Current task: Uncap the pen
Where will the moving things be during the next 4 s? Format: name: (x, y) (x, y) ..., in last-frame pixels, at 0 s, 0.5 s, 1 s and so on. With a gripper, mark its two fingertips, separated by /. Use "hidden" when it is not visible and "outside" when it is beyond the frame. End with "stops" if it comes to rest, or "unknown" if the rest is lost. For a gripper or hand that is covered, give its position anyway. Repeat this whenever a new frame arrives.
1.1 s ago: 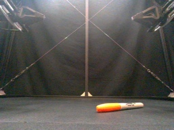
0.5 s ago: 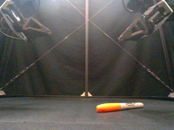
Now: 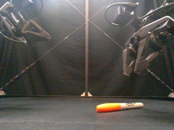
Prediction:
white marker with orange cap: (120, 107) (120, 107) (119, 106) (111, 97) (90, 64) (80, 49) (78, 47) (78, 48) (77, 49)
robot's left gripper: (45, 37)/(42, 33) (45, 38)/(41, 33) (45, 38)/(41, 33) (45, 38)/(42, 33) (53, 39)/(51, 29) (57, 39)/(55, 27) (62, 45)/(63, 34) (63, 47)/(64, 38) (63, 44)/(64, 38)
robot's right gripper: (134, 63)/(121, 67) (133, 86)/(117, 86) (135, 93)/(123, 92) (133, 94)/(124, 94) (97, 55)/(96, 58) (89, 47)/(88, 49) (88, 46)/(87, 49) stops

